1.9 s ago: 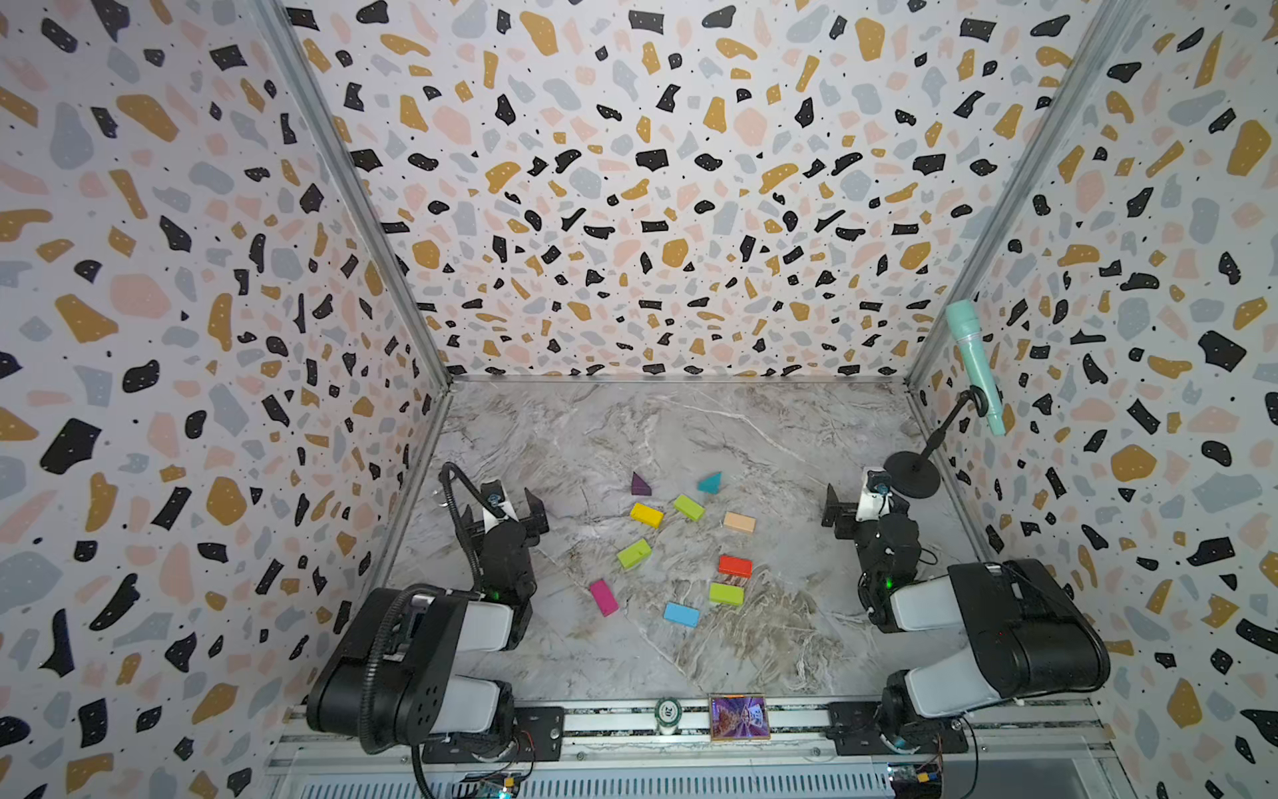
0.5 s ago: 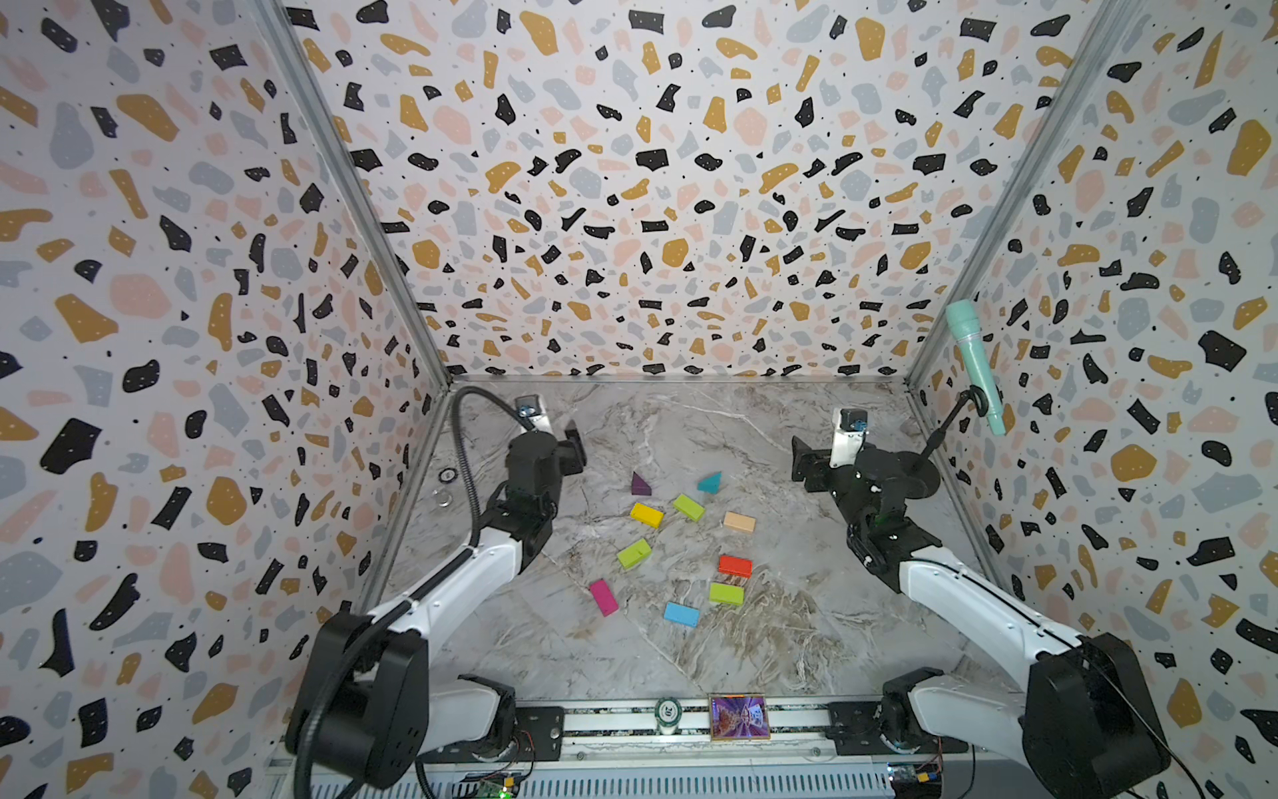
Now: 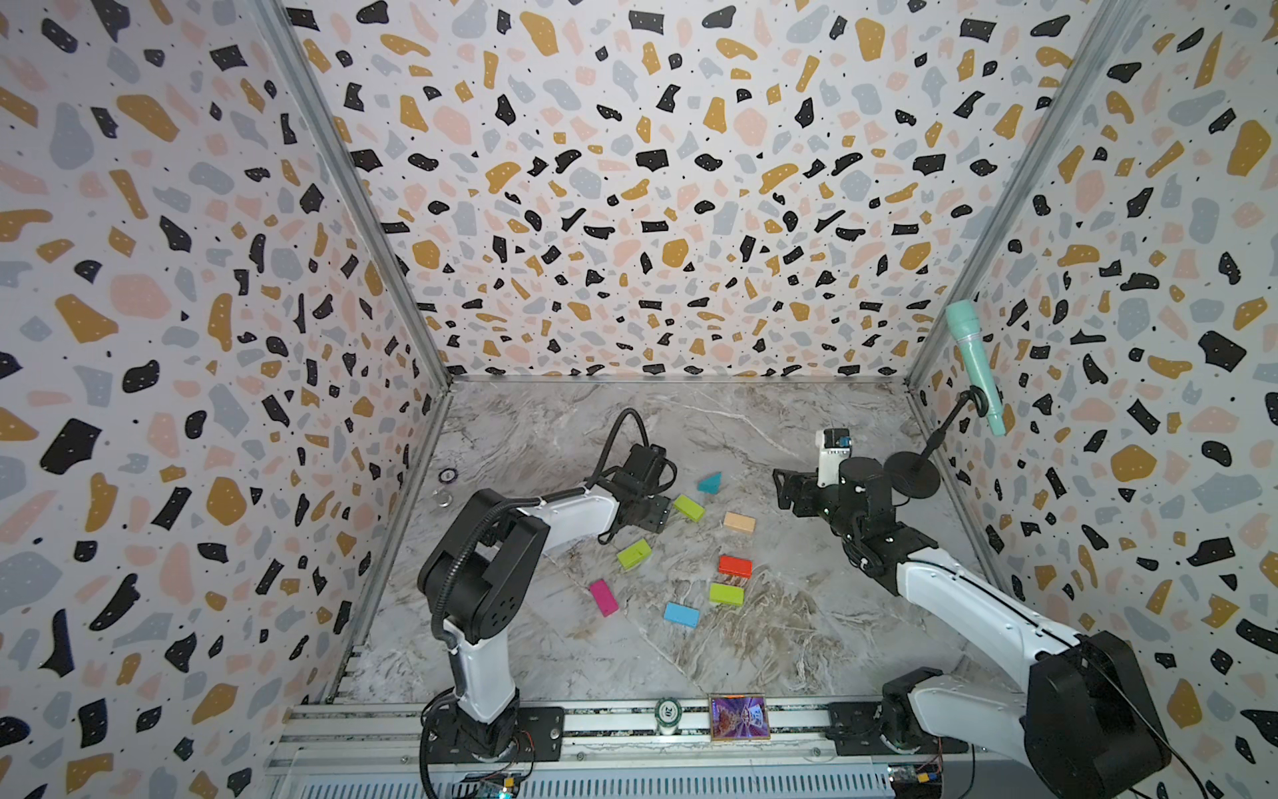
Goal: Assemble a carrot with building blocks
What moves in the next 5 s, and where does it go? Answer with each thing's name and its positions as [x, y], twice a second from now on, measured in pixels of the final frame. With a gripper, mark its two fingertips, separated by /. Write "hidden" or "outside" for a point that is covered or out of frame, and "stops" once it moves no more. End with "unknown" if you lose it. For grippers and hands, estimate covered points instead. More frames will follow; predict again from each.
robot's left gripper: [630, 500]/[662, 513] [632, 510]/[661, 524] [639, 513]/[665, 520] [643, 523]/[671, 523] [636, 518]/[671, 517] [592, 477]/[629, 469] [580, 497]/[615, 489] [584, 499]/[616, 492] [589, 501]/[621, 495] stops
robot's right gripper: [774, 472]/[814, 472] [772, 479]/[810, 481] [757, 495]/[794, 496] [738, 512]/[775, 512] [735, 512]/[772, 512] [690, 507]/[718, 498] [675, 515]/[698, 501] [683, 512]/[694, 505] [685, 531]/[695, 522] [679, 538]/[696, 521] [692, 542]/[713, 526]

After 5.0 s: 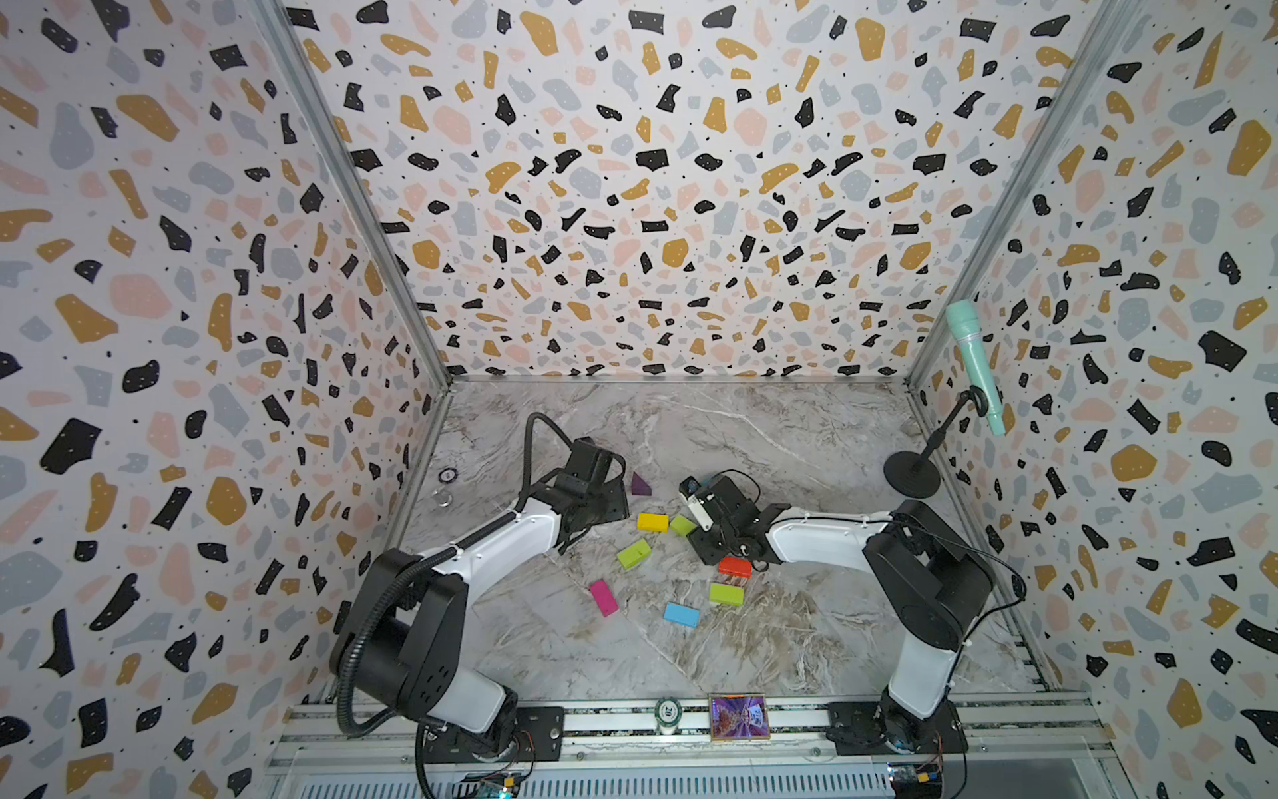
robot's left gripper: [593, 506]/[624, 500] [598, 507]/[621, 502] [608, 516]/[617, 514] [626, 521]/[634, 520] [630, 521]/[638, 521] [623, 498]/[633, 496] [626, 455]/[652, 451] [631, 477]/[645, 475] [630, 486]/[641, 485] stops
robot's right gripper: [692, 542]/[713, 526] [702, 533]/[723, 519] [710, 520]/[731, 508] [703, 521]/[725, 509] [701, 523]/[723, 511] [709, 503]/[733, 493] [715, 486]/[738, 479] [720, 488]/[743, 482] [721, 498]/[744, 492] stops

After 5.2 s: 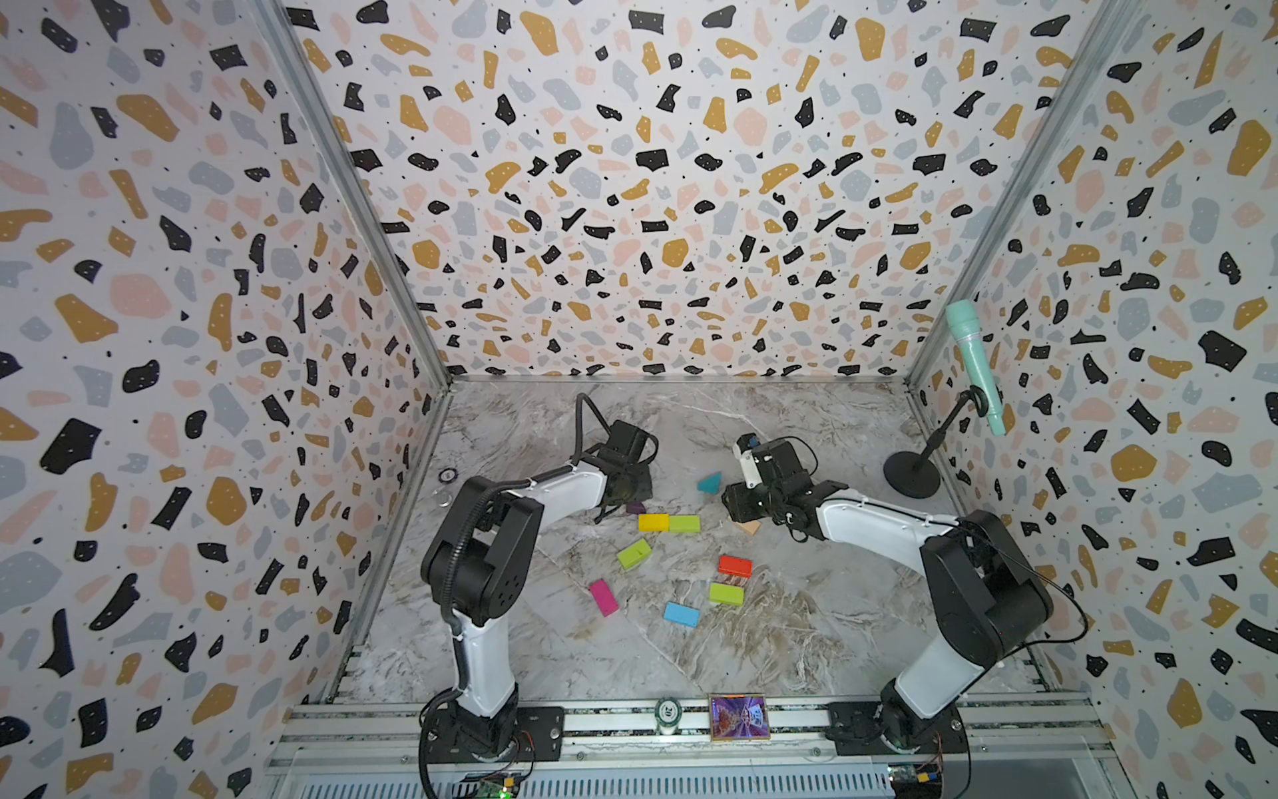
robot's left gripper: [630, 490]/[642, 488] [622, 456]/[639, 452] [608, 469]/[626, 465] [610, 471]/[627, 467] [611, 474]/[628, 470] stops
robot's right gripper: [721, 499]/[744, 494] [702, 470]/[729, 467] [694, 480]/[718, 480] [694, 485]/[711, 486] [696, 494]/[712, 495] [701, 486]/[725, 485] [711, 509]/[735, 500] [704, 499]/[726, 488] [698, 491]/[707, 485] [702, 487]/[709, 484] [696, 499]/[700, 500]

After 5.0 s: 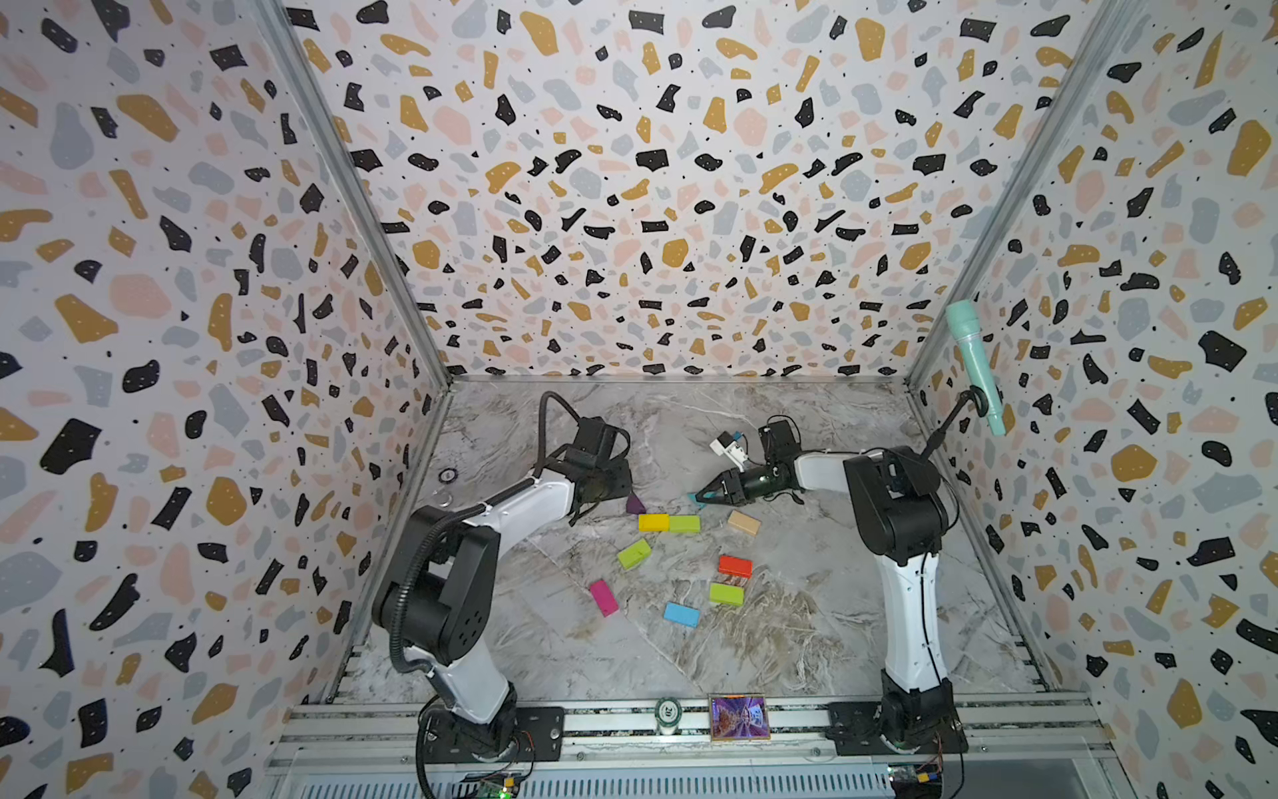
robot's left gripper: [611, 483]/[627, 480] [611, 485]/[627, 482] [610, 487]/[627, 484] [609, 492]/[626, 489] [609, 494]/[626, 491] [610, 494]/[627, 491] [610, 494]/[627, 491] [610, 496]/[627, 493] [610, 496]/[627, 493] [612, 493]/[629, 490] [653, 447]/[662, 447]
robot's right gripper: [696, 499]/[700, 500] [702, 480]/[712, 483] [694, 506]/[711, 499] [688, 508]/[706, 498] [679, 504]/[697, 493] [679, 505]/[696, 496] [682, 495]/[690, 491] [703, 482]/[705, 485] [699, 481]/[703, 487] [710, 467]/[722, 475] [724, 488]/[727, 488]

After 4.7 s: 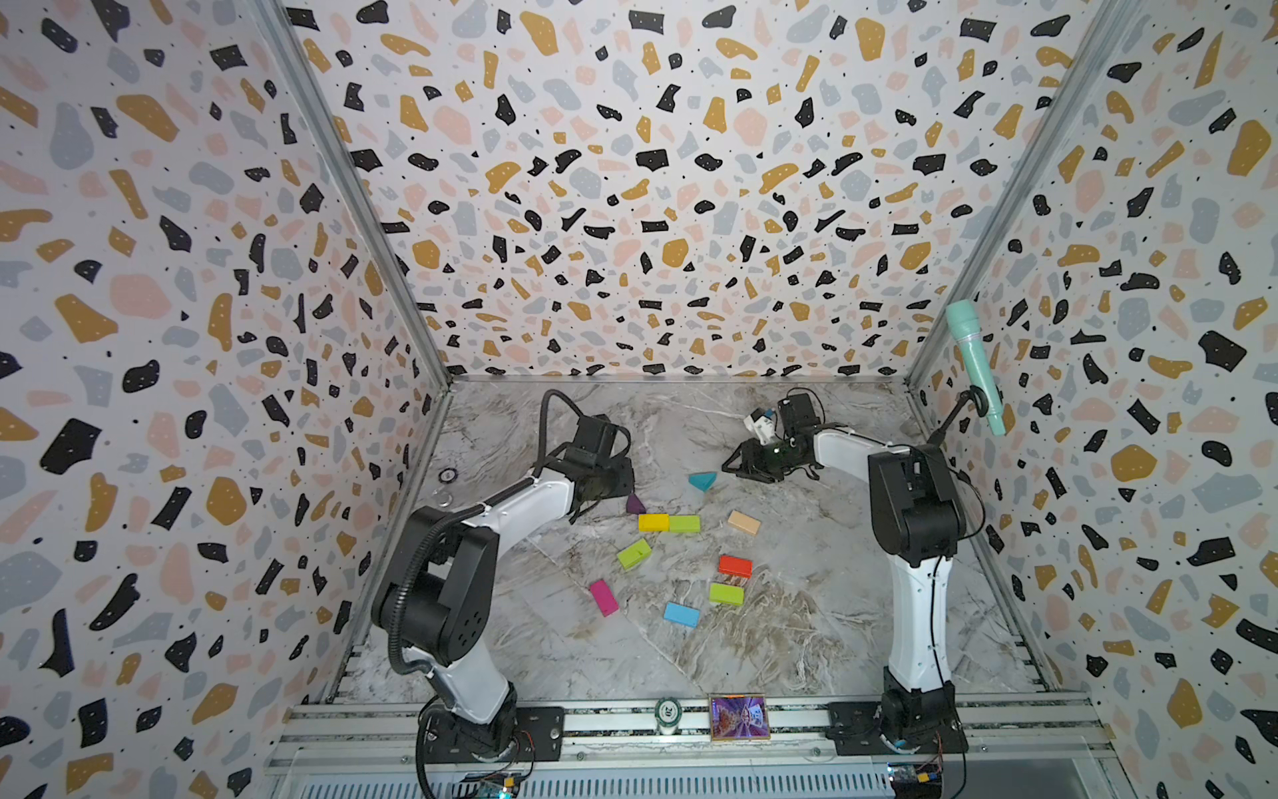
teal triangular block: [701, 479] [701, 479] [700, 480] [699, 488] [698, 499] stops
robot's left gripper: [618, 481]/[632, 479] [673, 457]/[680, 458] [693, 463]/[698, 464] [694, 484]/[698, 485] [696, 492]/[700, 492] [697, 495]/[701, 496] [698, 497]/[702, 498] [697, 495]/[702, 496] [646, 433]/[671, 432] [611, 544]/[641, 541] [619, 549]/[653, 543]
robot's right gripper: [720, 468]/[733, 474] [717, 486]/[718, 486] [712, 479]/[713, 479] [705, 482]/[708, 482] [701, 493]/[704, 493] [703, 499]/[706, 499] [704, 503]/[707, 503] [707, 502]/[710, 502] [730, 466]/[747, 469] [733, 495]/[751, 498] [736, 497]/[753, 500]

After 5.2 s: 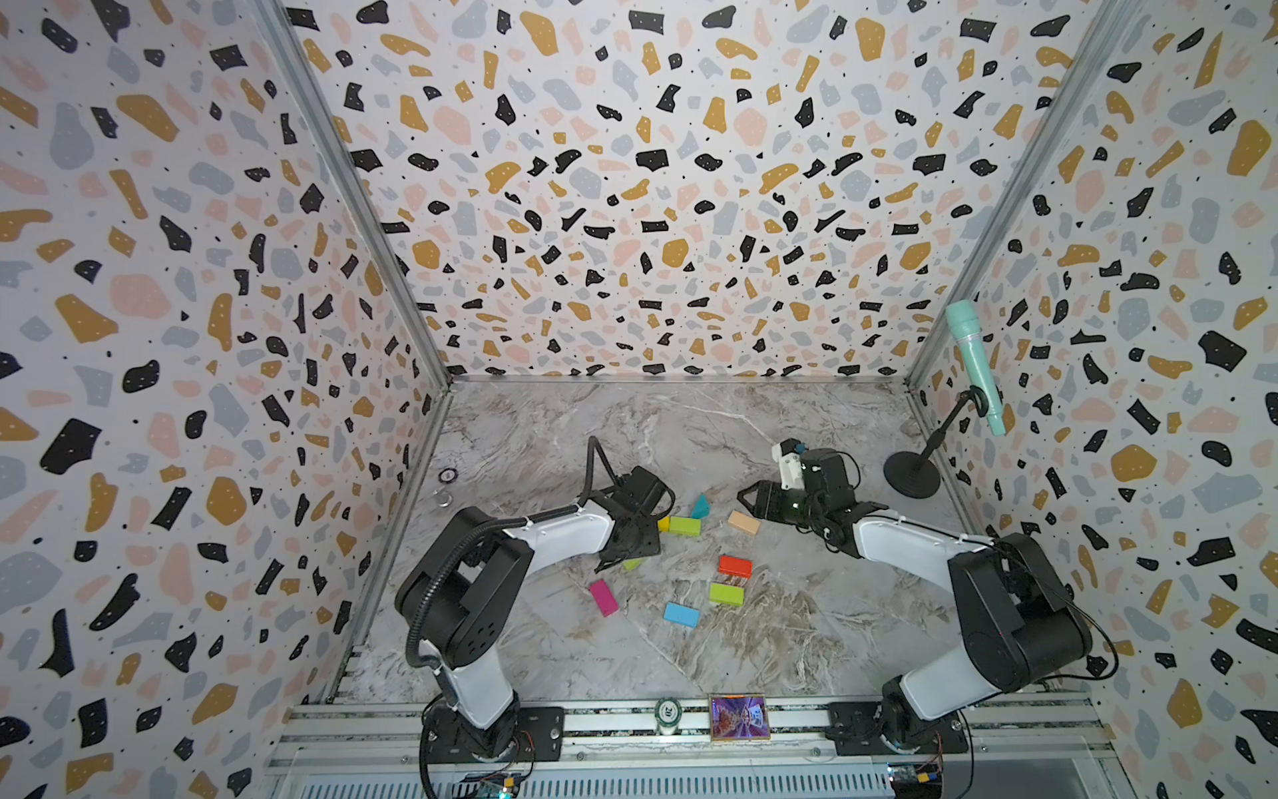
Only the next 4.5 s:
lime green rectangular block: [635, 555] hidden [646, 559] [655, 561] [669, 562] [673, 561] [673, 561] [671, 552] stops
robot's left gripper: [622, 549]/[652, 544] [639, 552]/[669, 558] [609, 556]/[637, 557] [611, 563]/[637, 563] [636, 563]/[662, 564] [615, 525]/[642, 520] [606, 506]/[631, 498] [610, 514]/[634, 506] stops
robot's right gripper: [737, 496]/[754, 500] [738, 502]/[754, 507] [732, 505]/[749, 509] [731, 507]/[747, 511] [731, 508]/[747, 512] [694, 539]/[700, 538] [676, 588]/[677, 588] [673, 573]/[674, 573] [681, 564]/[681, 564] [682, 557]/[682, 557]

